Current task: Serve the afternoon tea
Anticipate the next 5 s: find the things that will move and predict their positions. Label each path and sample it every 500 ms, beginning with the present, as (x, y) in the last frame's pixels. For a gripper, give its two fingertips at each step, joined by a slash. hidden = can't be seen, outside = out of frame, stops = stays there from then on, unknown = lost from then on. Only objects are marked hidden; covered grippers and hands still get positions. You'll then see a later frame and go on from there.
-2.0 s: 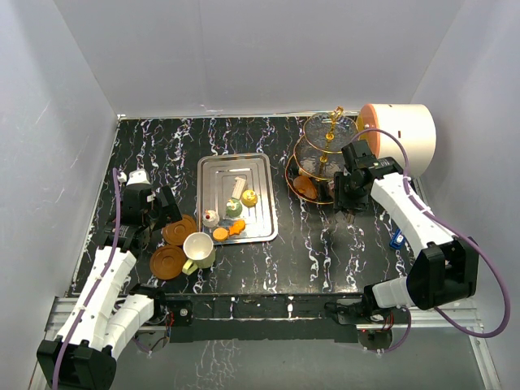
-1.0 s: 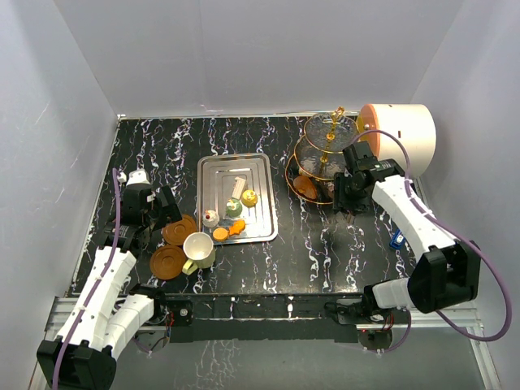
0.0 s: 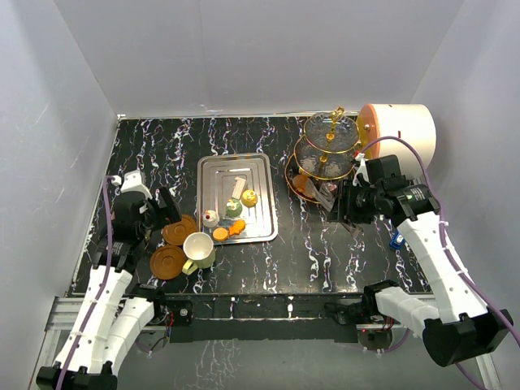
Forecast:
metal tongs: (334, 209) (324, 212) (299, 210) (258, 196) (258, 185) (257, 186) (262, 192) (261, 188) (259, 185) (258, 177) (256, 173)
white cake slice: (239, 188) (239, 188) (239, 188) (239, 188) (239, 188) (239, 188) (239, 188) (239, 188) (238, 187) (239, 180) (238, 171)
robot's right gripper: (329, 218)/(341, 219) (320, 220)/(330, 221) (288, 230)/(298, 228) (258, 204)/(269, 199) (258, 194)/(267, 190) (259, 198)/(268, 193) (264, 203)/(272, 198) (265, 199)/(273, 193) (263, 196)/(270, 191) (262, 188)/(268, 185) (258, 185)/(264, 182)

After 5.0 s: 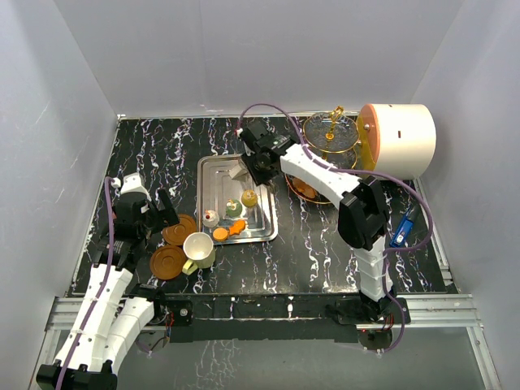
metal tongs: (256, 173) (264, 191) (269, 198) (274, 193) (289, 183) (322, 184) (337, 194) (347, 195) (340, 198) (334, 202) (334, 199)
white cake slice: (238, 171) (238, 177) (241, 184) (247, 180) (260, 166) (296, 151) (315, 161) (335, 160) (332, 163) (322, 167) (317, 167)
robot's right gripper: (258, 184)/(264, 181) (266, 200)/(272, 197) (271, 211)/(278, 207) (271, 200)/(277, 197) (286, 194)/(292, 192) (318, 194)/(326, 193) (333, 204)/(341, 204) (346, 203)/(354, 203) (342, 203)/(349, 204) (331, 209)/(340, 209) (327, 217)/(336, 216)

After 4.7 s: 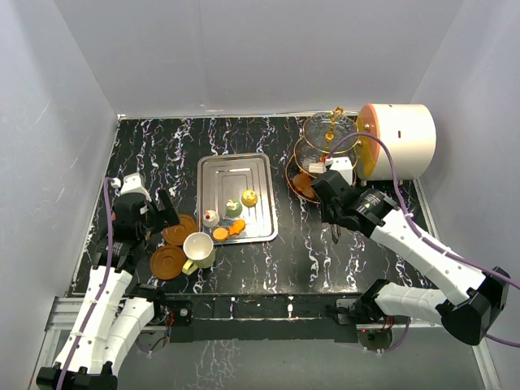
metal tongs: (331, 202) (336, 197) (340, 193) (344, 188) (337, 186) (337, 186) (334, 187) (341, 185) (354, 186) (346, 191) (336, 196)
white cake slice: (318, 168) (317, 167) (317, 165) (317, 164) (315, 165) (314, 165) (313, 165) (315, 165) (329, 164) (324, 166) (317, 168)
robot's right gripper: (328, 212)/(337, 211) (329, 216)/(336, 216) (335, 209)/(345, 210) (335, 194)/(345, 197) (329, 189)/(339, 193) (331, 191)/(341, 195) (328, 193)/(336, 196) (336, 190)/(343, 191) (348, 192)/(356, 193) (349, 195)/(356, 196) (330, 204)/(338, 204)

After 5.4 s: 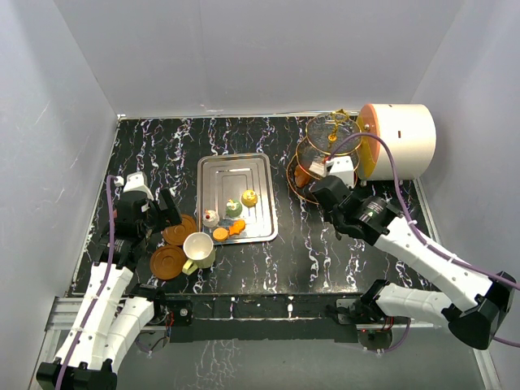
metal tongs: (331, 200) (323, 199) (324, 199) (330, 199) (334, 202) (345, 198) (348, 188) (343, 185) (342, 184) (344, 186) (346, 188)
robot's right gripper: (332, 206)/(340, 206) (335, 201)/(343, 200) (327, 206)/(338, 204) (326, 202)/(339, 201) (326, 213)/(339, 213) (338, 213)/(351, 214) (345, 191)/(355, 193) (338, 189)/(349, 192) (336, 192)/(344, 194) (347, 187)/(356, 188) (344, 187)/(352, 187)

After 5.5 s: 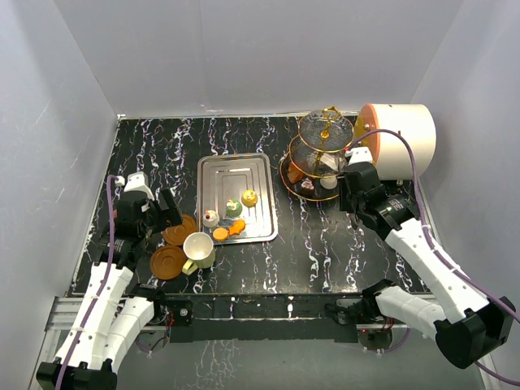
metal tongs: (348, 191) (338, 192) (330, 193) (325, 189) (320, 186) (315, 182) (307, 179) (301, 174) (289, 186) (274, 202) (267, 208)
white cake slice: (329, 162) (318, 163) (309, 165) (307, 164) (305, 163) (304, 163) hidden hidden hidden (306, 163) (306, 163)
pink-topped chocolate cake: (306, 187) (301, 182) (297, 178) (297, 176) (297, 175) (297, 174) hidden hidden hidden hidden hidden
round white pastry: (328, 181) (323, 186) (319, 189) (316, 189) (313, 189) (310, 189) hidden hidden hidden hidden hidden
robot's right gripper: (344, 197)/(353, 196) (332, 201)/(342, 199) (325, 203)/(335, 202) (323, 203)/(333, 201) (322, 195)/(329, 194) (316, 192)/(323, 190) (319, 189)/(326, 185) (311, 187)/(322, 180) (290, 189)/(303, 183) (273, 218)/(286, 212) (270, 222)/(283, 215)

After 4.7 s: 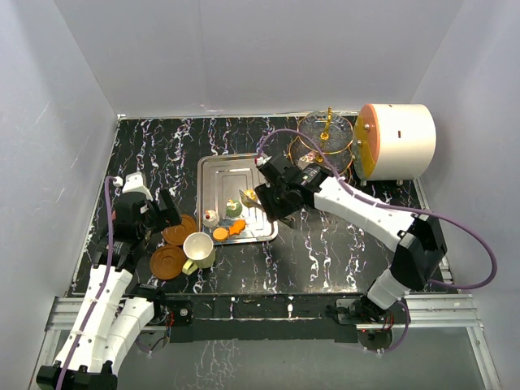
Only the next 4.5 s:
metal tongs: (267, 209) (268, 207) (268, 205) (277, 207) (284, 215) (275, 222) (270, 219) (271, 214) (296, 205) (336, 196)
yellow cupcake: (249, 198) (249, 194) (249, 190) (256, 187) (260, 194) (252, 208) (252, 207) (254, 205) (278, 186) (322, 171)
robot's right gripper: (270, 219)/(283, 212) (269, 220)/(281, 213) (270, 218)/(279, 214) (275, 211)/(284, 207) (290, 225)/(298, 222) (276, 235)/(285, 230) (269, 226)/(281, 219) (276, 225)/(282, 221) (293, 212)/(301, 209) (337, 207)/(346, 206)

